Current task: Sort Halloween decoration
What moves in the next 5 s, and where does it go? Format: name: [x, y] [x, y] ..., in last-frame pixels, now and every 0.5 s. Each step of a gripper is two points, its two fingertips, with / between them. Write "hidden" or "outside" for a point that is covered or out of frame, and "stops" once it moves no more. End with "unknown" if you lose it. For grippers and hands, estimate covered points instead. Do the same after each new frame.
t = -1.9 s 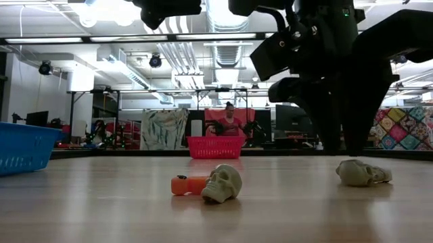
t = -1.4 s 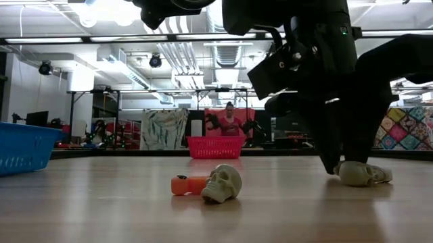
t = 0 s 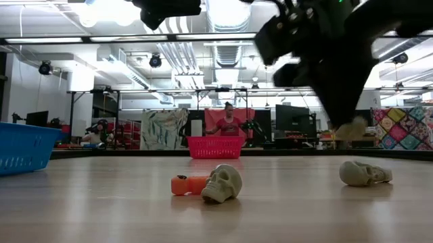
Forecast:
robot's left gripper: [199, 10]/[198, 5] [199, 10]/[198, 5] [199, 9]/[199, 4] [199, 9]/[199, 3] [199, 8]/[199, 2] outside [214, 19]/outside [197, 76]/[193, 57] [186, 120]/[181, 111] [190, 143]/[185, 137] [202, 159]/[198, 159]
robot's right gripper: [340, 132]/[340, 132] outside outside outside outside [429, 14]/[411, 30] outside outside/[347, 2] [357, 3]/[343, 15] stops

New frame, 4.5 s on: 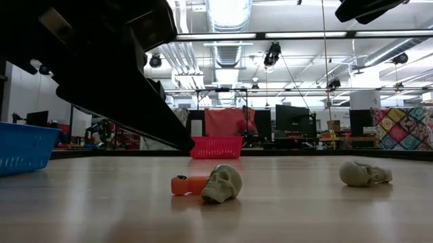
orange finger light: [192, 186] [192, 186] [192, 185] [193, 185] [192, 184] [190, 139] [198, 88] hidden hidden hidden hidden
robot's left gripper: [190, 143]/[185, 137] [202, 159]/[198, 159] [190, 174]/[186, 179] [194, 186]/[191, 196] [191, 191]/[190, 193] [180, 143]/[180, 144] [195, 81]/[195, 81] [202, 93]/[202, 93] [214, 109]/[214, 109] [209, 132]/[209, 132] [206, 135]/[207, 136]
robot's right gripper: [356, 4]/[343, 15] [356, 5]/[343, 15] [358, 9]/[344, 20] [357, 12]/[345, 21] [357, 12]/[346, 21] [358, 12]/[345, 21] [322, 32]/[315, 37] [273, 66]/[271, 66] [254, 91]/[253, 91] [259, 96]/[258, 96] [260, 97]/[259, 97]

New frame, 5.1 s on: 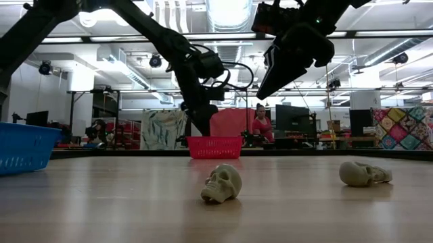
robot's left gripper: [206, 135]/[207, 136] [209, 120]/[211, 121] [214, 89]/[216, 89] [195, 70]/[196, 68] [180, 55]/[181, 50] [180, 47]/[180, 42] [180, 46]/[180, 41] [181, 45]/[181, 40] [184, 55]/[184, 50] stops
robot's right gripper: [260, 97]/[259, 97] [261, 99]/[260, 98] [263, 100]/[263, 100] [268, 98]/[267, 100] [285, 99]/[284, 102] [319, 90]/[316, 95] [354, 117]/[349, 119] [366, 133]/[344, 137] [370, 164]/[342, 163] [368, 176]/[344, 175] [361, 177]/[348, 176]

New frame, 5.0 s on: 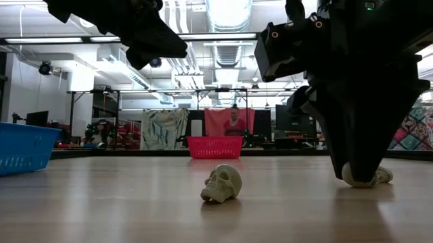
small plastic skull: [366, 175] [359, 153] [410, 106] hidden hidden hidden hidden hidden hidden hidden hidden
robot's left gripper: [185, 54]/[185, 49] [185, 54]/[185, 48] [185, 53]/[185, 48] [185, 52]/[186, 47] [186, 50]/[187, 45] [187, 49]/[187, 44] [187, 49]/[187, 44] [188, 46]/[188, 41] [189, 45]/[189, 40] [189, 45]/[189, 40] [191, 51]/[191, 46]
robot's right gripper: [361, 177]/[348, 176] [351, 153]/[342, 154] [403, 107]/[391, 111] outside outside outside outside outside outside/[420, 64] [423, 121]/[397, 122] [401, 165]/[376, 159]

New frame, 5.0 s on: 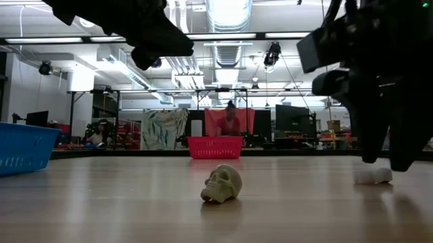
white finger light: [373, 176] [371, 176] [371, 177] [344, 155] hidden hidden hidden hidden hidden hidden [115, 53]
robot's left gripper: [191, 51]/[191, 46] [192, 50]/[193, 45] [193, 49]/[193, 43] [194, 45]/[194, 40] outside outside outside outside outside outside outside
robot's right gripper: [401, 165]/[376, 159] [390, 172]/[367, 167] [386, 186]/[375, 183] [355, 157]/[354, 157] [256, 45]/[256, 46] outside outside outside outside outside outside

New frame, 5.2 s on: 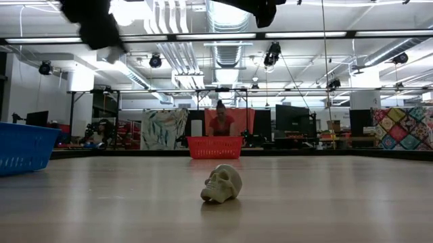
robot's left gripper: [130, 46]/[130, 46] [28, 113]/[28, 113] [12, 125]/[9, 126] [33, 120]/[28, 120] [133, 69]/[130, 69] [161, 47]/[160, 47] outside outside outside stops
robot's right gripper: outside outside outside [203, 6]/[206, 14] [231, 18]/[230, 26] [263, 25]/[256, 34] [253, 27]/[245, 37] [223, 7]/[218, 19] [213, 48]/[205, 60] [229, 141]/[212, 143] [228, 196]/[212, 186]

